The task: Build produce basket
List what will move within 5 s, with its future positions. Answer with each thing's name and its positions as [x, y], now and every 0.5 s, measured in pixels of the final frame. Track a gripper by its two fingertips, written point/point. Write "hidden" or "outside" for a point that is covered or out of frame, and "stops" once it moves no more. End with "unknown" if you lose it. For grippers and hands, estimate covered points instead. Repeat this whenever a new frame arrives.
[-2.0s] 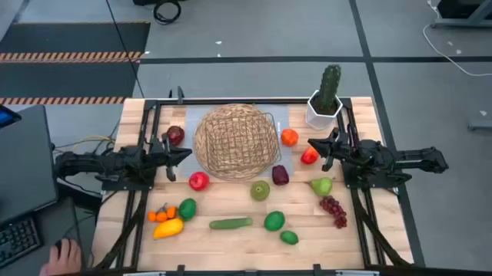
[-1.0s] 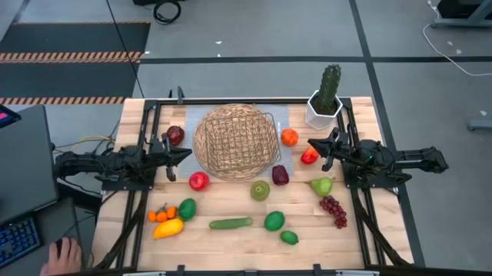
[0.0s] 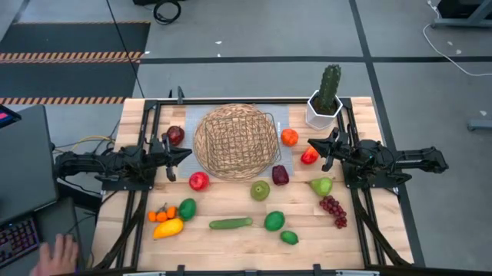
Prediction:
robot's left gripper: [192, 151]/[192, 152] [192, 151]/[192, 152] [192, 151]/[192, 152] [192, 151]/[192, 152] [192, 151]/[192, 152] [192, 151]/[192, 152] [192, 151]/[192, 152] [192, 151]/[192, 152] [187, 144]/[188, 145] [199, 135]/[199, 136] [198, 113]/[198, 114]

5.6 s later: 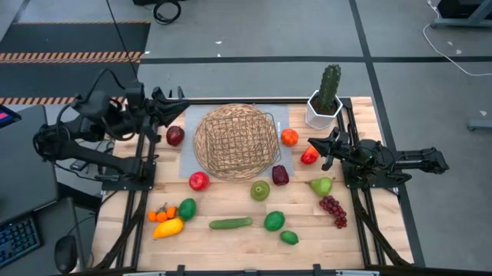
robot's left gripper: [192, 102]/[192, 104] [200, 109]/[200, 110] [199, 112]/[200, 114] [185, 110]/[187, 112] [182, 113]/[184, 115] [180, 113]/[188, 120] [177, 115]/[186, 122] [174, 119]/[184, 125] [181, 118]/[191, 123] [190, 116]/[199, 121] [190, 116]/[199, 122]
robot's right gripper: [308, 139]/[308, 139] [317, 129]/[317, 129] [329, 100]/[329, 99] [313, 99]/[314, 98] [301, 108]/[301, 108] [298, 112]/[299, 111] [296, 121]/[301, 114] [296, 134]/[303, 125] [304, 140]/[312, 131] [315, 155]/[325, 148] [311, 160]/[312, 146]

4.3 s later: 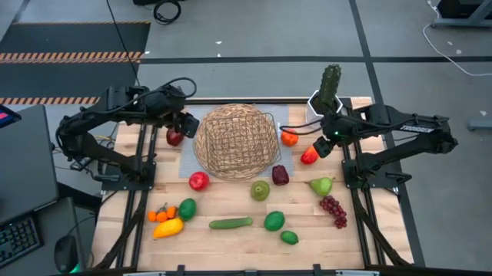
green pear: [321, 186] [321, 186] [321, 186] [321, 186] [321, 186] [321, 186] [322, 186] [323, 186] [317, 182] [274, 140] [258, 140]
robot's right gripper: [316, 146]/[327, 139] [315, 163]/[319, 150] [310, 162]/[312, 149] [314, 176]/[320, 166] [319, 189]/[325, 178] [314, 190]/[323, 175] [317, 191]/[326, 176] [318, 191]/[326, 178] [309, 187]/[317, 175] [266, 146]/[275, 135] [250, 145]/[260, 133]

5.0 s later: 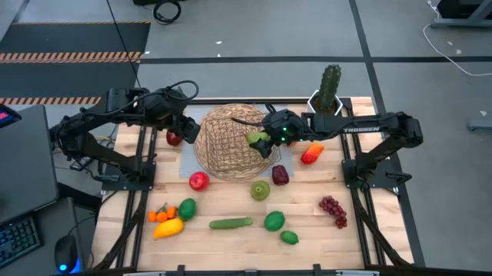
green pear: [258, 140] [253, 144] [248, 148] [244, 151] [238, 151] [234, 150] stops
wire basket: [240, 143] [240, 143] [240, 143] [240, 143] [232, 142] [228, 141] stops
robot's left gripper: [192, 122]/[200, 127] [194, 125]/[203, 130] [198, 130]/[207, 136] [200, 136]/[208, 141] [207, 154]/[214, 160] [207, 170]/[214, 177] [218, 190]/[224, 197] [213, 182]/[217, 190] [212, 168]/[216, 176] [213, 179]/[217, 188] [202, 178]/[206, 186]
robot's right gripper: [250, 145]/[260, 133] [256, 134]/[268, 123] [285, 140]/[297, 130] [285, 161]/[296, 151] [272, 165]/[284, 156] [270, 166]/[280, 157] [280, 166]/[289, 156] [288, 158]/[297, 148] stops

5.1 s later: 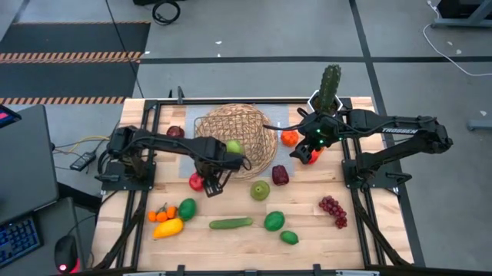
robot's left gripper: [203, 175]/[206, 183] [204, 163]/[207, 171] [224, 156]/[228, 164] [237, 143]/[240, 151] [237, 170]/[239, 177] [244, 169]/[245, 178] [251, 159]/[252, 168] [267, 153]/[269, 162] [263, 119]/[266, 129] [228, 116]/[232, 126] [207, 106]/[212, 115]
robot's right gripper: [291, 156]/[300, 145] [293, 152]/[304, 142] [293, 141]/[306, 132] [295, 151]/[307, 142] [301, 146]/[313, 138] [301, 145]/[314, 137] [301, 146]/[313, 138] [306, 144]/[319, 135] [300, 147]/[312, 136] [287, 142]/[297, 130] [284, 142]/[295, 129]

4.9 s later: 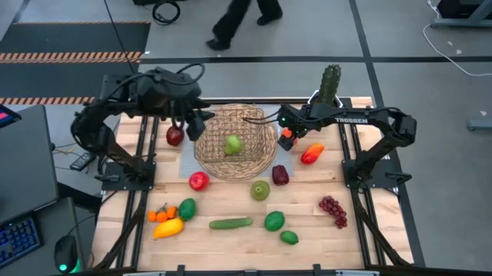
green pear: [233, 145] [233, 145] [233, 145] [233, 145] [233, 145] [233, 145] [233, 145] [233, 145] [225, 141] [218, 136] [215, 134]
small orange pumpkin: [289, 137] [290, 137] [291, 137] [292, 136] [283, 133] [274, 129] [264, 126] [253, 131] [241, 142] [235, 147] [234, 146]
robot's right gripper: [284, 142]/[296, 129] [282, 144]/[293, 131] [286, 145]/[296, 132] [289, 141]/[296, 134] [293, 140]/[301, 133] [283, 130]/[290, 124] [264, 129]/[268, 123] [250, 137]/[255, 130] [248, 137]/[255, 129] [252, 152]/[258, 143] [267, 181]/[267, 166]

